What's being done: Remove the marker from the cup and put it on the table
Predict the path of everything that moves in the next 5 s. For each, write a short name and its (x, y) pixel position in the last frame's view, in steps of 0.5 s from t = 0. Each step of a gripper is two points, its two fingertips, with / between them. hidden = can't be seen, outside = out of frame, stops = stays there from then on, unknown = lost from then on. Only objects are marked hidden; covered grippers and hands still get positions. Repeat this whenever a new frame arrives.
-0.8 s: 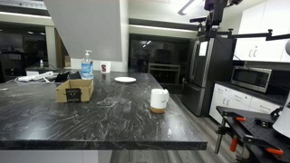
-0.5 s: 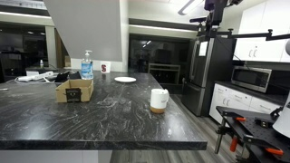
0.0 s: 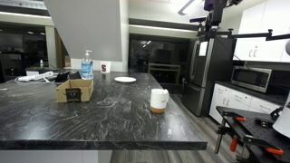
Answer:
green marker: (159, 98) (159, 98) (159, 98) (159, 98) (159, 98) (160, 98) (160, 98) (156, 84) (155, 81) (157, 94) (142, 98)
gripper: (206, 41)/(211, 38) (191, 51)/(192, 50) (170, 68)/(169, 70) (161, 82)/(160, 84) (161, 89)/(159, 91) (163, 93)/(161, 95) (163, 96)/(163, 97) (161, 86)/(161, 86) (157, 75)/(156, 75) (161, 92)/(162, 93) (147, 94)/(147, 95)

